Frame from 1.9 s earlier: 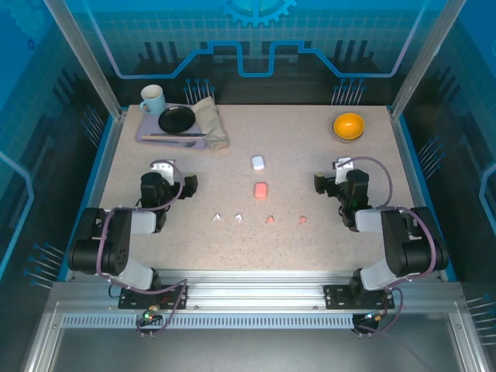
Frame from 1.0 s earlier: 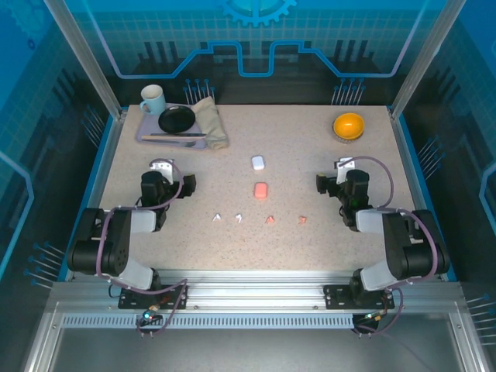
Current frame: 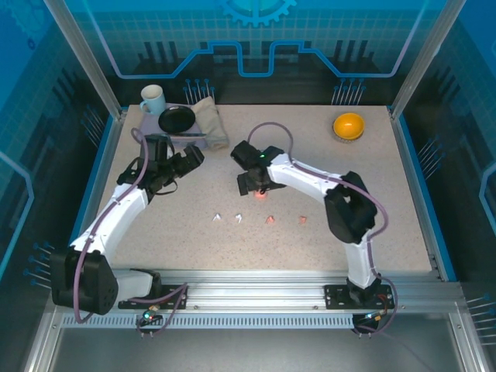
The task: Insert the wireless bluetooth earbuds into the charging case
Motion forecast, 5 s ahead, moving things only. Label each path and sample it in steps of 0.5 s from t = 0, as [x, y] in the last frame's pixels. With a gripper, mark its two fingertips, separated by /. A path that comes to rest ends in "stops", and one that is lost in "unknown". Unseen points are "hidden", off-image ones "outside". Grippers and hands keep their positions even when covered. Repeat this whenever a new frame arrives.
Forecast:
pink charging case: [261, 190] [261, 190] [276, 188] [274, 184] stops
robot's left gripper: [177, 170]/[198, 156] [185, 170]/[207, 157] [191, 169]/[214, 157] [199, 166]/[221, 154] [200, 166]/[222, 153] [201, 166]/[223, 153] [201, 166]/[223, 153] [203, 168]/[225, 155] stops
robot's right gripper: [249, 188]/[276, 182] [254, 193]/[279, 188] [268, 193]/[293, 191] [265, 168]/[290, 175] [268, 178]/[291, 185] [264, 181]/[285, 186] stops

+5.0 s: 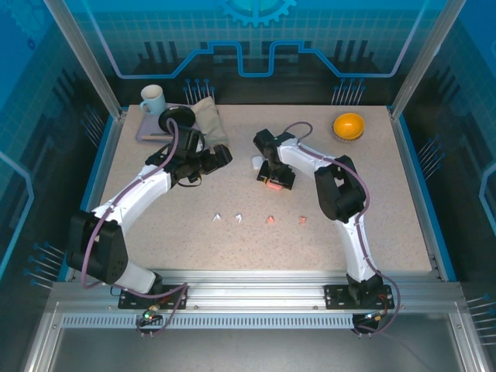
pink charging case: [274, 184] [276, 182] [272, 168] [266, 163] [264, 162] [263, 161] [264, 159] [262, 158] [257, 159] stops
robot's left gripper: [205, 170]/[227, 158] [209, 173]/[230, 163] [231, 185]/[248, 178] [245, 171]/[256, 166] [256, 166]/[265, 162] [261, 163]/[268, 160] [264, 161]/[267, 160] [257, 163]/[260, 162] [252, 157]/[254, 157] [252, 163]/[254, 162] [251, 163]/[253, 162]
robot's right gripper: [267, 182]/[284, 187] [269, 182]/[283, 187] [266, 159]/[279, 168] [262, 157]/[270, 170] [261, 152]/[268, 166] [261, 152]/[268, 166] [261, 152]/[268, 166] [289, 129]/[301, 150] [273, 160]/[287, 163] [257, 159]/[269, 158] [268, 160]/[280, 163]

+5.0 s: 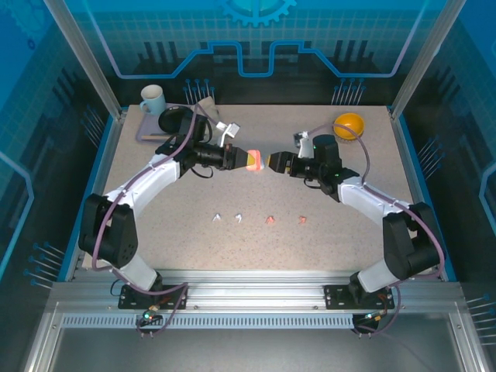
pink charging case: [253, 160] [254, 155] [254, 153] [253, 151] [253, 148] [253, 152] [255, 161] [254, 166] stops
robot's left gripper: [251, 163]/[253, 162] [252, 158]/[254, 158] [253, 155]/[255, 155] [253, 155]/[255, 155] [251, 155]/[256, 154] [238, 141]/[247, 140] [240, 161]/[249, 158] [247, 170]/[253, 169] [250, 172]/[253, 171] stops
robot's right gripper: [268, 160]/[279, 163] [271, 161]/[279, 163] [262, 159]/[268, 160] [258, 156]/[261, 157] [258, 154]/[258, 154] [267, 148]/[267, 148] [265, 158]/[265, 158] [260, 163]/[260, 163] stops

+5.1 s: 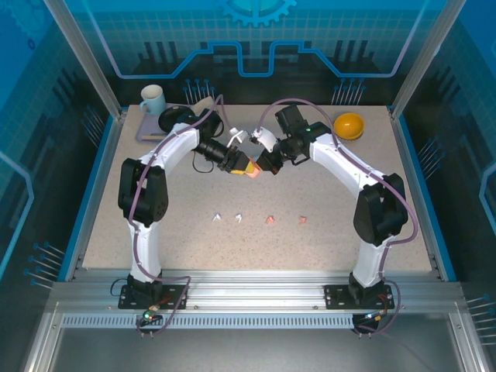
pink charging case: [253, 168] [253, 171] [250, 181] [243, 180] [233, 171] [224, 163] stops
robot's left gripper: [250, 173]/[253, 172] [250, 175]/[252, 175] [243, 179]/[246, 181] [240, 182]/[244, 186] [229, 167]/[233, 172] [224, 163]/[228, 167] stops
robot's right gripper: [258, 165]/[258, 165] [258, 165]/[264, 158] [281, 172]/[295, 171] [288, 188]/[304, 194] [274, 197]/[290, 202] [272, 205]/[288, 210] [265, 215]/[279, 223] [266, 216]/[277, 228] stops

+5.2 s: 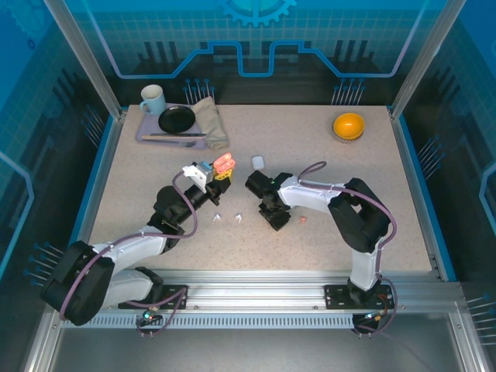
pink charging case: [224, 164] [225, 164] [225, 164] [226, 160] [237, 146] [252, 137] [263, 132] [263, 130] stops
robot's left gripper: [226, 165]/[230, 169] [226, 166]/[230, 170] [227, 167]/[231, 171] [227, 162]/[231, 166] [236, 149]/[240, 153] [259, 137]/[264, 141] [265, 133]/[270, 138] stops
robot's right gripper: [270, 217]/[276, 224] [271, 218]/[276, 223] [271, 210]/[277, 214] [281, 179]/[288, 183] [281, 136]/[288, 137] [268, 118]/[274, 117] [262, 123]/[268, 123] [263, 127]/[268, 127] stops

